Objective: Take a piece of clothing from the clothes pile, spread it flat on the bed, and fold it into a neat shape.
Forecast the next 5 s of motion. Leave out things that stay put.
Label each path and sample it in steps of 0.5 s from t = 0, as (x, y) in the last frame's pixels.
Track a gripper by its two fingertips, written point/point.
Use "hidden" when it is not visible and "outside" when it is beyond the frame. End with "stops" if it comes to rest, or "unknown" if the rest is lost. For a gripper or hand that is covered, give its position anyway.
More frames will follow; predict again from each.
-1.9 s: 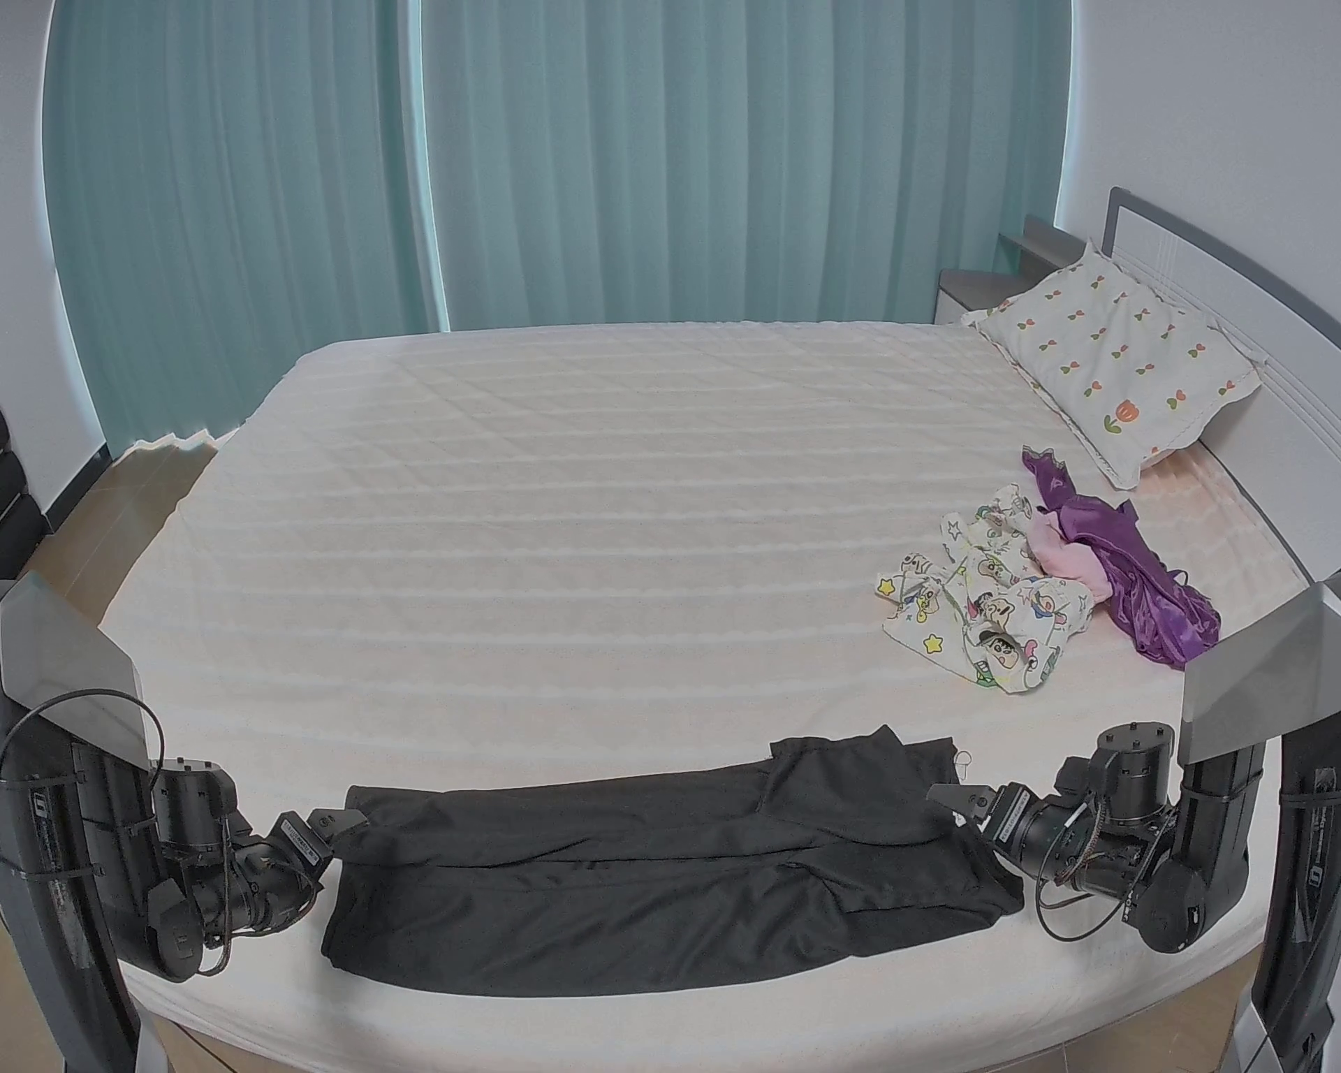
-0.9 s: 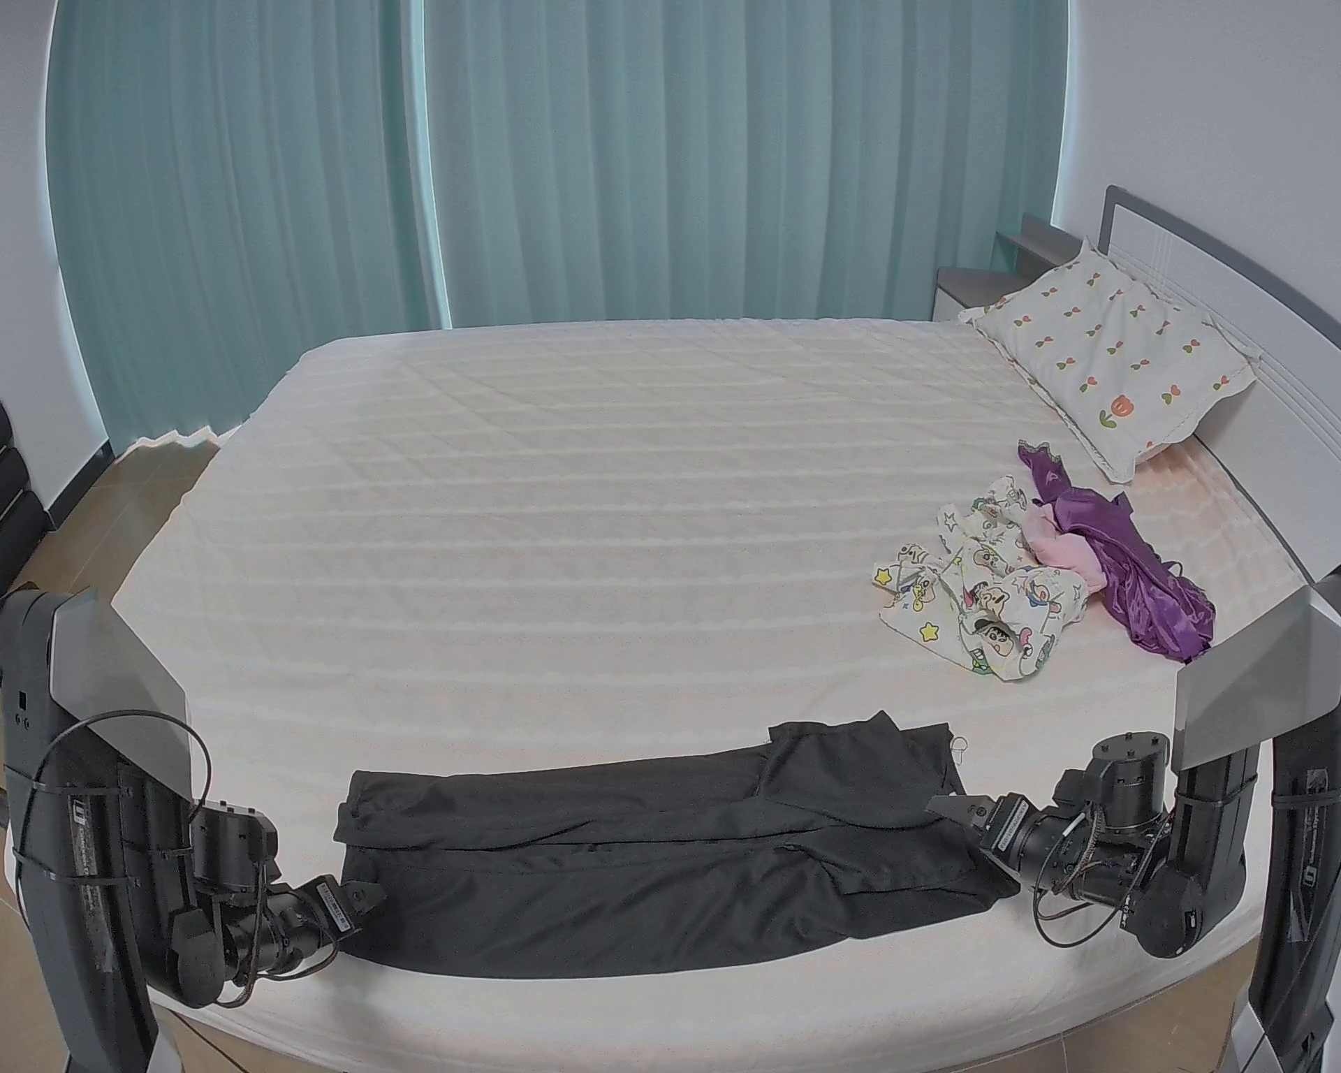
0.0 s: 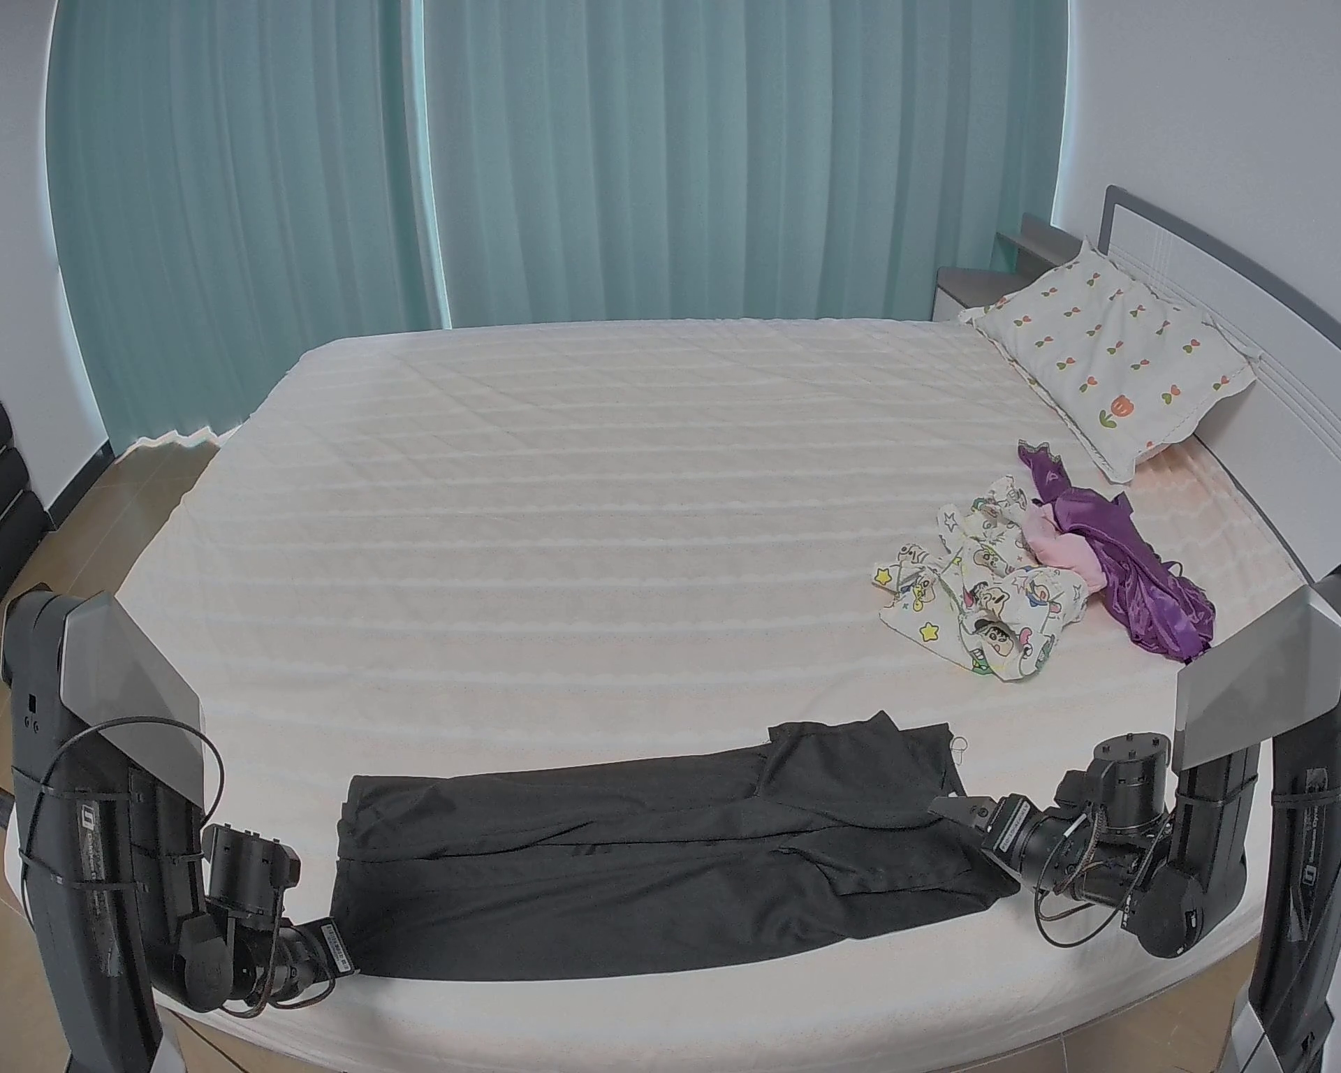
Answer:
robot's left gripper: (322, 956)/(333, 953) (283, 920)/(355, 888) (298, 848)/(359, 801) (343, 847)/(346, 844) (338, 854)/(341, 852) (338, 841)/(341, 838) (338, 840)/(341, 837) (334, 833)/(337, 830) (330, 834)/(333, 831) (285, 840)/(341, 786) (318, 796)/(377, 748)
robot's right gripper: (936, 803)/(987, 846) (937, 801)/(987, 845) (937, 800)/(987, 843) (936, 801)/(987, 845) (953, 763)/(1002, 806) (914, 753)/(967, 793) (909, 776)/(935, 792) (951, 773)/(954, 776) (956, 784)/(959, 786) (933, 772)/(989, 804) (939, 768)/(994, 801)

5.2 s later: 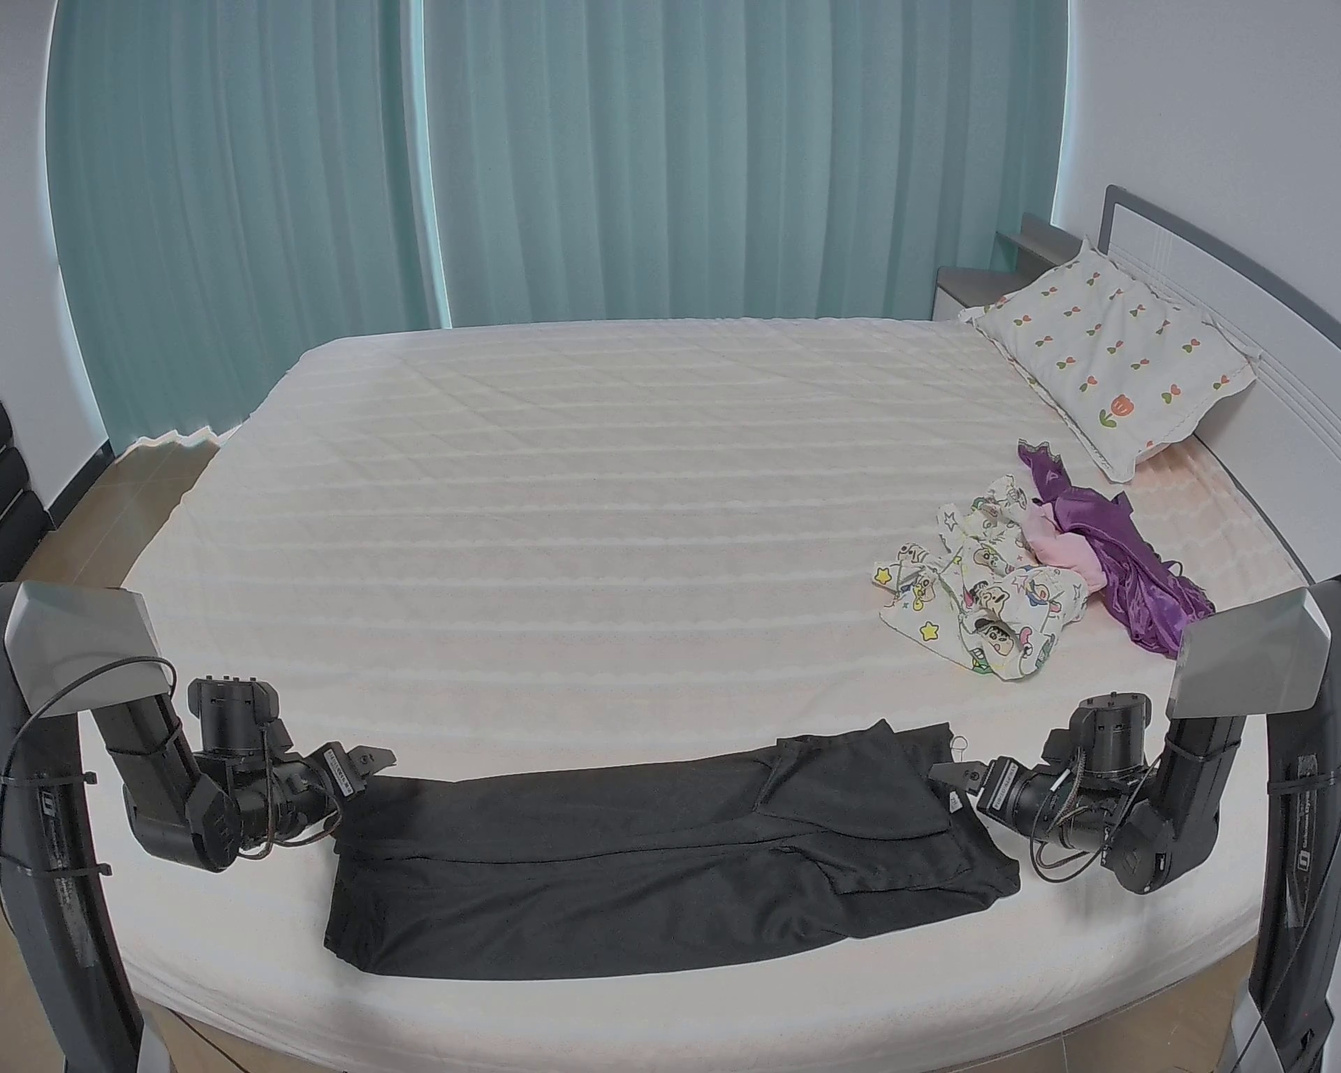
robot's left gripper: (328, 798)/(390, 758) (357, 788)/(374, 778) (347, 774)/(350, 771) (337, 761)/(343, 755) (314, 782)/(360, 724) (311, 767)/(354, 706) stops
robot's right gripper: (936, 769)/(991, 802) (931, 768)/(987, 801) (931, 772)/(987, 804) (939, 763)/(993, 798) (893, 791)/(945, 841) (857, 831)/(919, 878) (858, 843)/(922, 888) (897, 866)/(901, 868) (902, 843)/(906, 845) (904, 869)/(909, 871) (880, 859)/(958, 887)

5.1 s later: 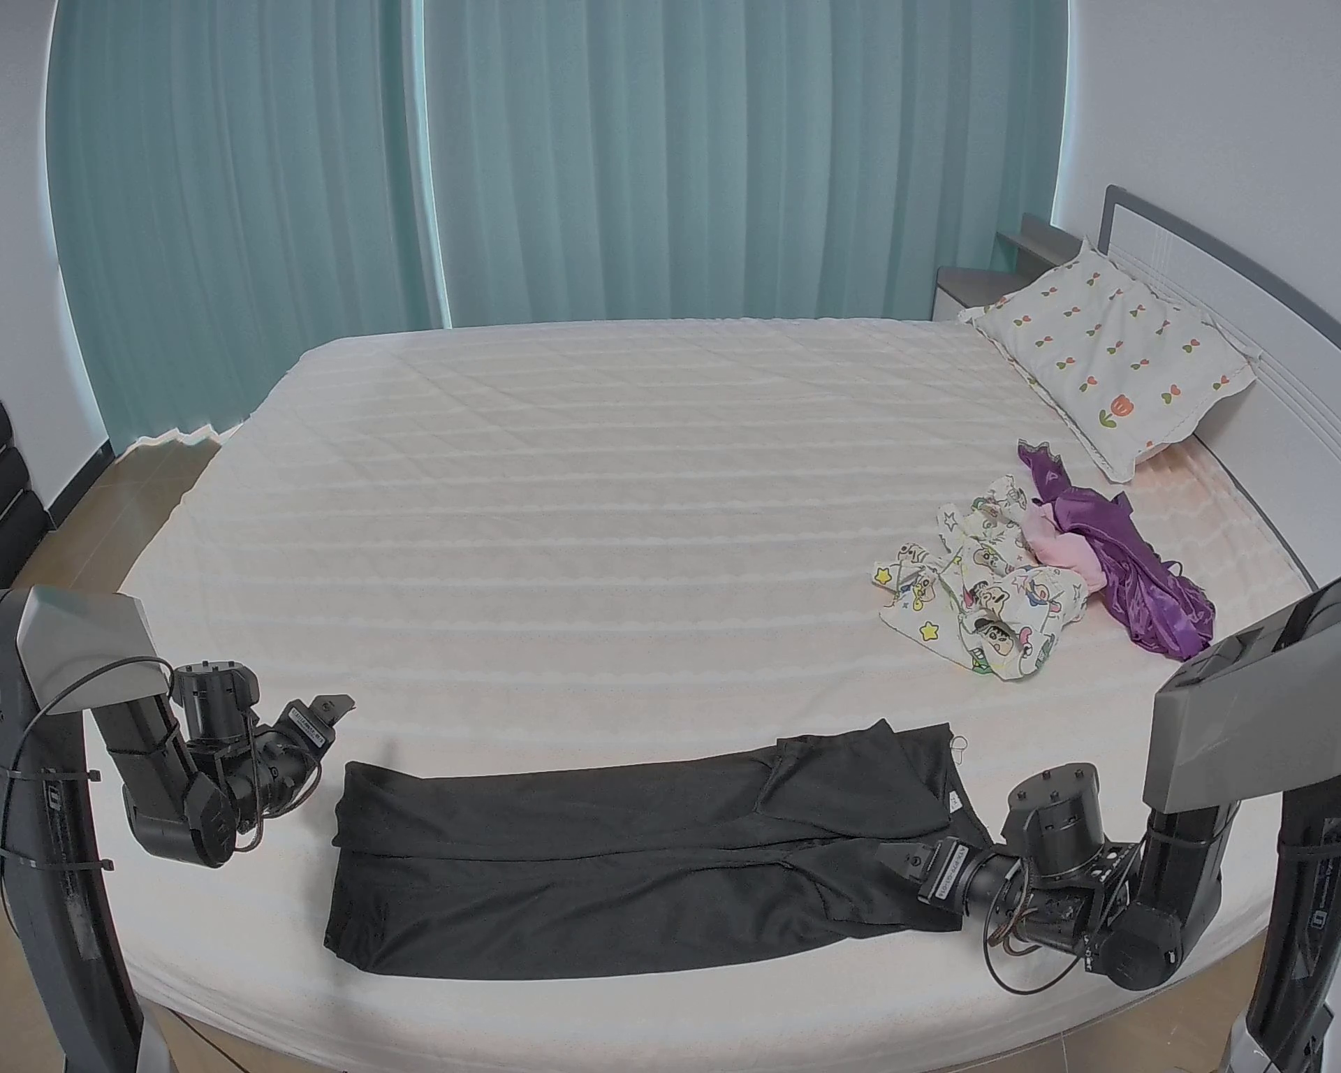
black trousers: (675, 859) (675, 859) (675, 859) (675, 859) (675, 859) (675, 859) (675, 859) (675, 859) (664, 860) (638, 863) (612, 866)
robot's left gripper: (306, 765)/(349, 704) (308, 766)/(351, 705) (307, 763)/(350, 702) (305, 762)/(348, 700) (307, 773)/(352, 713) (314, 833)/(378, 806) (323, 836)/(394, 817) (343, 843)/(416, 827) (375, 838)/(380, 838) (349, 827)/(353, 826) (298, 816)/(302, 815)
robot's right gripper: (885, 848)/(960, 878) (902, 817)/(970, 852) (928, 837)/(939, 841) (956, 819)/(959, 820) (937, 804)/(1000, 834) (955, 785)/(1014, 819) stops

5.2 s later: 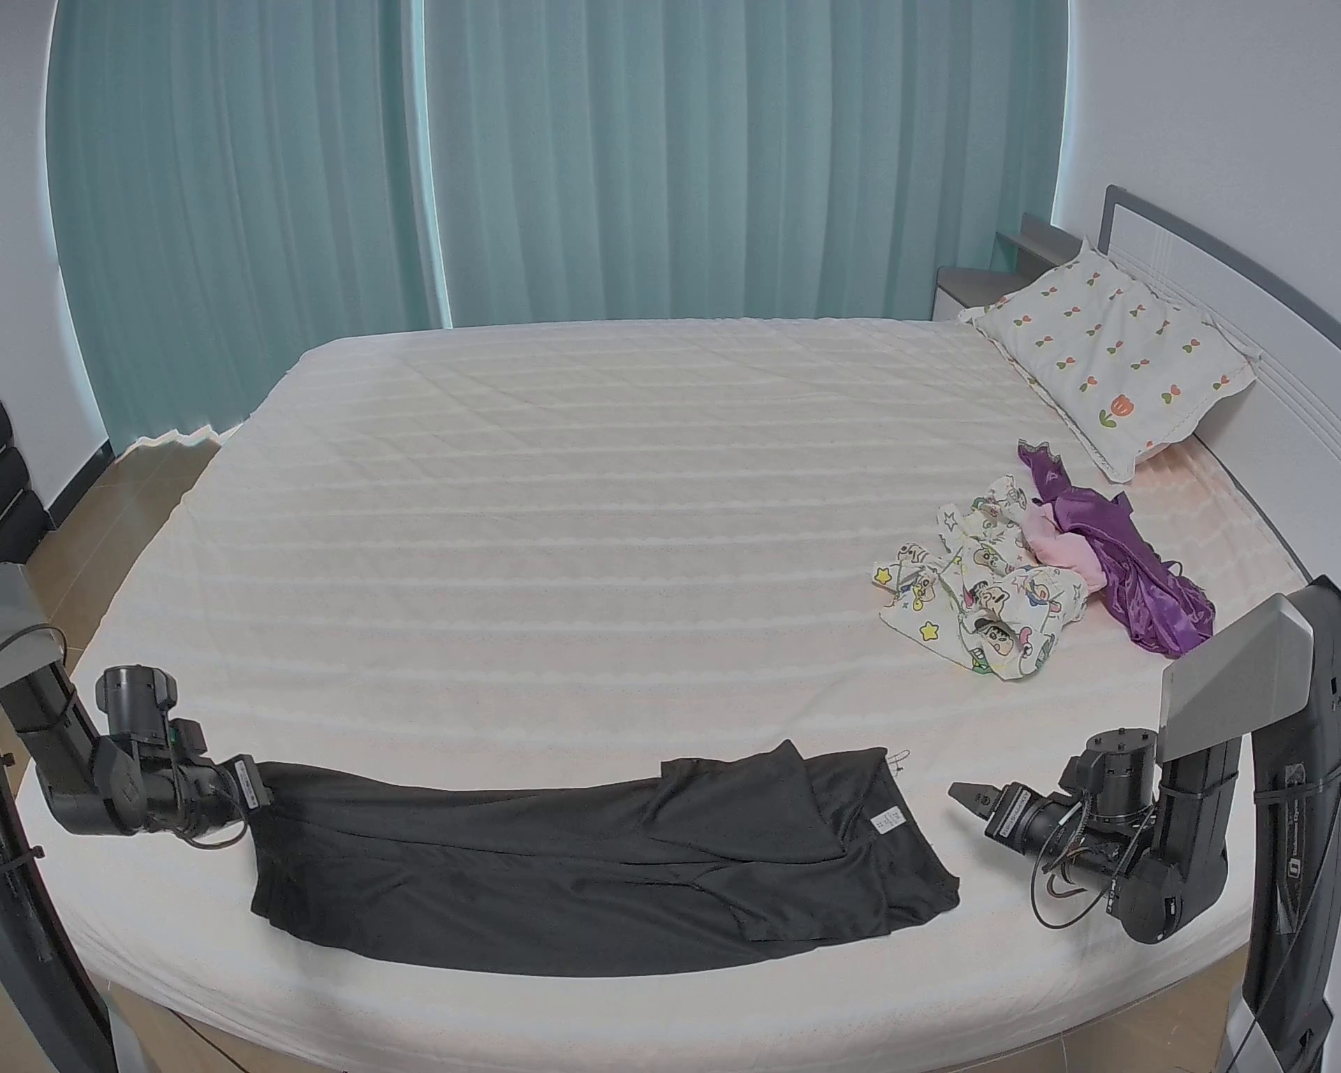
black trousers: (601, 868) (564, 866) (566, 867) (589, 872) (536, 873) (481, 872) (437, 868) (442, 859) (447, 850) (465, 844) (535, 850)
robot's left gripper: (266, 799)/(270, 797) (194, 757)/(198, 755) (284, 767)/(288, 764) (412, 801)/(417, 798) (478, 810)/(484, 807) (526, 810)/(532, 807) (504, 814)/(569, 780) (486, 808)/(573, 743) (454, 867)/(527, 787) (414, 858)/(471, 771) (377, 825)/(425, 735)
robot's right gripper: (955, 787)/(1014, 821) (955, 786)/(1014, 820) (956, 782)/(1015, 816) (960, 768)/(1016, 807) (962, 765)/(1018, 804) (961, 767)/(1017, 806) (960, 771)/(1016, 809) (959, 774)/(1015, 813) (954, 778)/(1011, 816) (944, 782)/(1002, 818) (882, 766)/(947, 796)

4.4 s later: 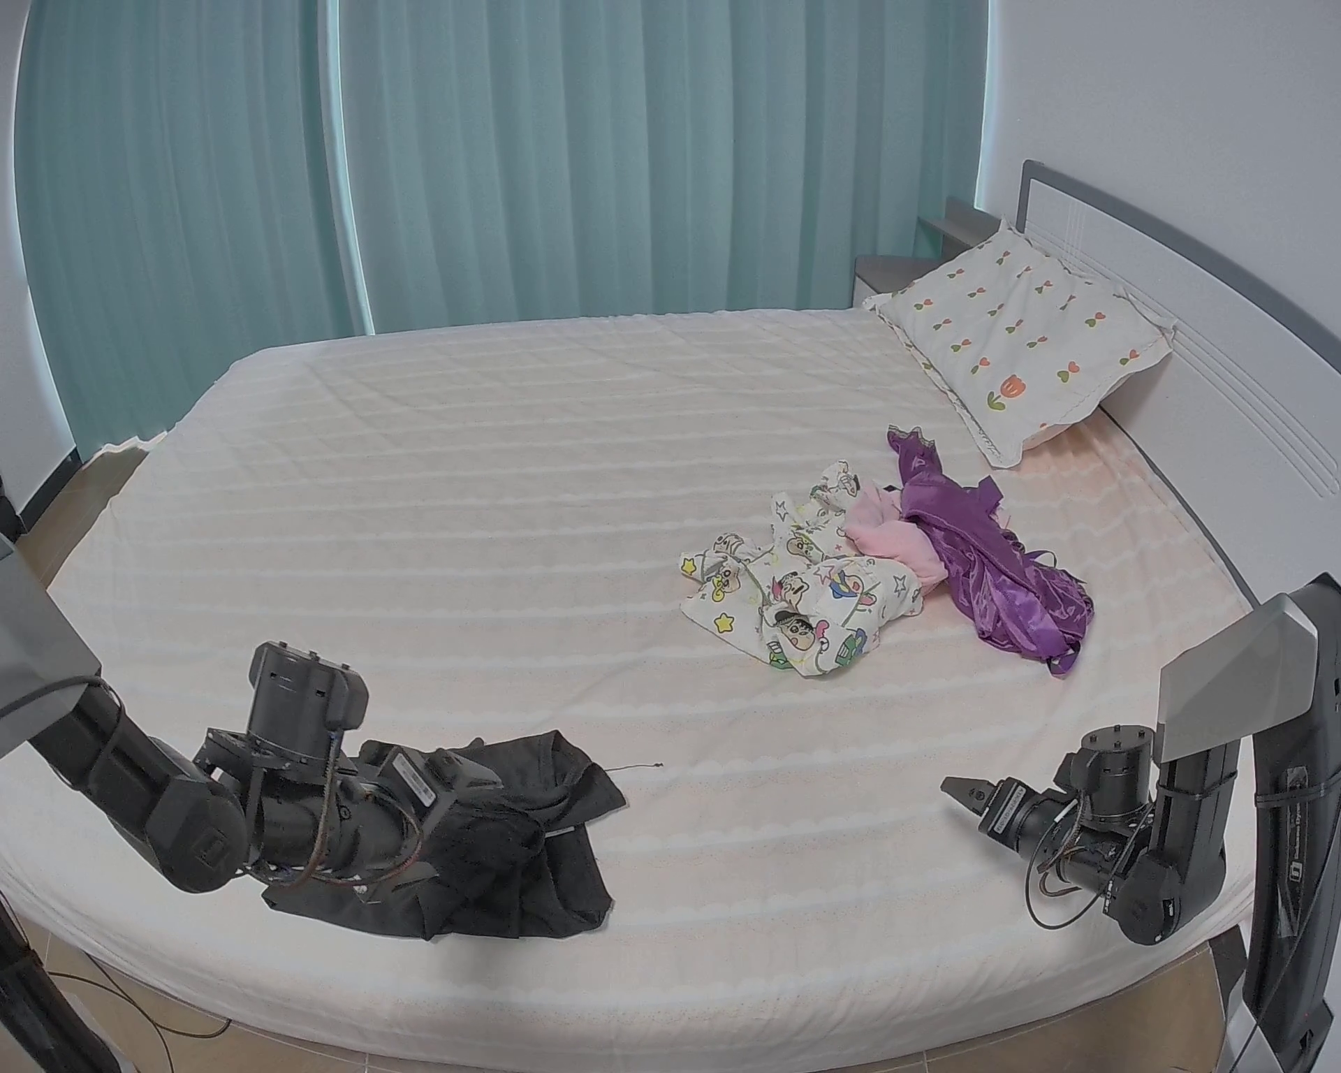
black trousers: (450, 843) (521, 848) (610, 853) (689, 855) (691, 857) (691, 859) (700, 859) (743, 860) (778, 863) stops
robot's left gripper: (429, 866)/(491, 782) (380, 826)/(428, 736) (368, 821)/(409, 731) (368, 823)/(407, 736) (371, 831)/(410, 746) (371, 833)/(410, 748) stops
robot's right gripper: (948, 781)/(1006, 818) (907, 767)/(968, 800) (766, 791)/(844, 803) (712, 823)/(799, 804) (772, 836)/(777, 834) (804, 851)/(816, 848) (761, 837)/(844, 819) (754, 819)/(839, 802) (793, 826)/(844, 811) (845, 844)/(850, 842) (920, 884)/(924, 882)

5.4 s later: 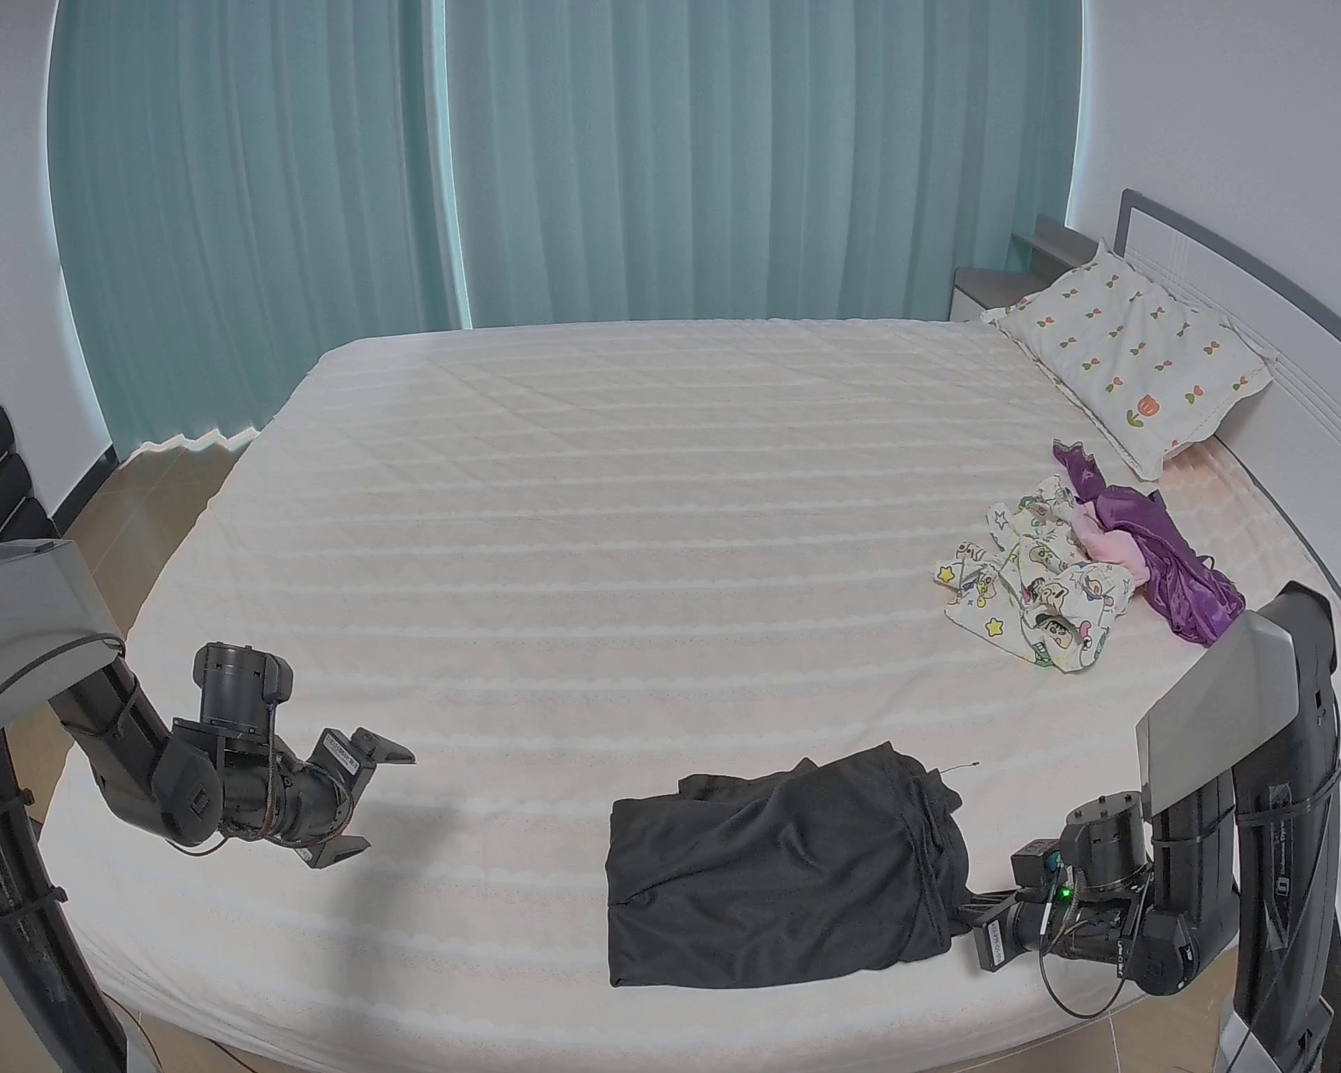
black trousers: (786, 872) (789, 872) (790, 872) (790, 872) (790, 872) (790, 872) (792, 871) (794, 871) (791, 853) (788, 827) (788, 824)
robot's right gripper: (965, 907)/(975, 901) (965, 880)/(1041, 839) (938, 756)/(1004, 766) (837, 718)/(894, 751) (846, 721)/(902, 755) (873, 747)/(881, 752) (926, 741)/(929, 743) (906, 720)/(956, 756) (895, 785)/(954, 812) (895, 877)/(958, 876) (889, 867)/(938, 868)

